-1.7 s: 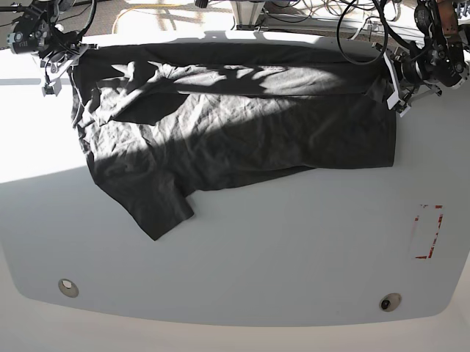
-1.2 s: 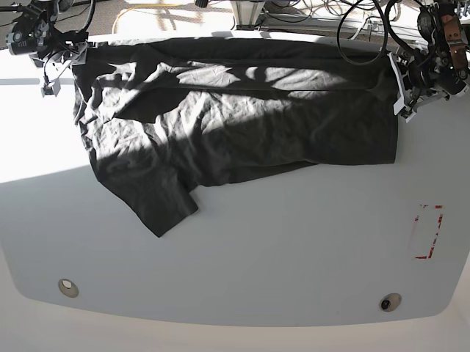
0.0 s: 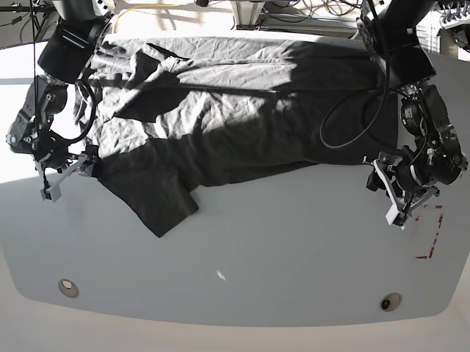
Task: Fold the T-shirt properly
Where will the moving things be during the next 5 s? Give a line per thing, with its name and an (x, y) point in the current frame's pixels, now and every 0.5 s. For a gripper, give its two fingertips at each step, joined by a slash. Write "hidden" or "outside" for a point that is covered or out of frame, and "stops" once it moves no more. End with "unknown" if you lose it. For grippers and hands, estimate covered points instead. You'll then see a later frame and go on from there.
robot's left gripper: (385, 199)/(369, 192) (383, 198)/(368, 192) (383, 192)/(367, 186) (389, 188)/(374, 182) (404, 160)/(389, 158) (396, 163)/(382, 161) (375, 163)/(374, 163) (386, 181)/(385, 180) (390, 188)/(389, 187) stops
robot's right gripper: (98, 175)/(68, 171) (105, 187)/(79, 180) (118, 187)/(92, 180) (120, 181)/(106, 178) (114, 177)/(113, 176) (114, 177)/(113, 176) (114, 177)/(113, 176) (104, 185)/(103, 185) (95, 178)/(94, 178) (94, 163)/(93, 163) (93, 158)/(91, 158)

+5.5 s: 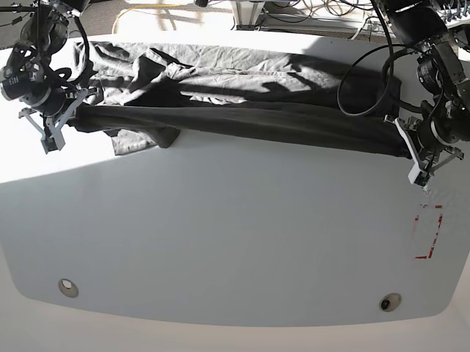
dark grey T-shirt: (234, 99) (234, 96) (234, 96) (234, 96) (232, 99) (228, 105) (224, 110) stops
robot's left gripper: (403, 161)/(401, 160) (402, 139)/(401, 138) (414, 137)/(395, 127) (407, 163)/(387, 153) (390, 132)/(374, 125) (393, 113)/(379, 107) (382, 120)/(368, 115) (383, 133)/(368, 127) (388, 141)/(373, 134) (396, 138)/(381, 133) (396, 138)/(381, 133)
robot's right gripper: (78, 128)/(76, 128) (88, 103)/(86, 104) (107, 86)/(79, 92) (118, 107)/(89, 112) (119, 106)/(110, 108) (107, 100)/(98, 101) (97, 120)/(87, 120) (107, 153)/(72, 159) (122, 162)/(93, 163) (141, 160)/(111, 163) (137, 157)/(136, 157)

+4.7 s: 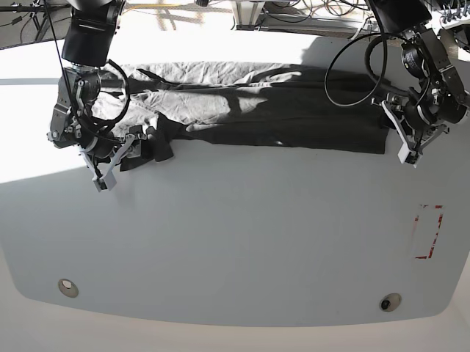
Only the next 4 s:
dark grey T-shirt: (222, 109) (222, 109) (224, 107) (226, 106) (226, 105) (225, 104) (225, 104) (227, 105) (234, 108)
robot's left gripper: (396, 138)/(381, 132) (396, 138)/(381, 132) (395, 137)/(380, 132) (396, 137)/(380, 131) (390, 137)/(375, 131) (391, 137)/(376, 131) (383, 141)/(368, 133) (362, 132)/(347, 122) (372, 128)/(357, 119)
robot's right gripper: (149, 158)/(123, 162) (132, 161)/(131, 161) (117, 141)/(116, 142) (139, 104)/(138, 104) (166, 84)/(147, 96) (155, 96)/(138, 106) (148, 103)/(134, 109) (131, 102)/(128, 103) (141, 106)/(138, 107)

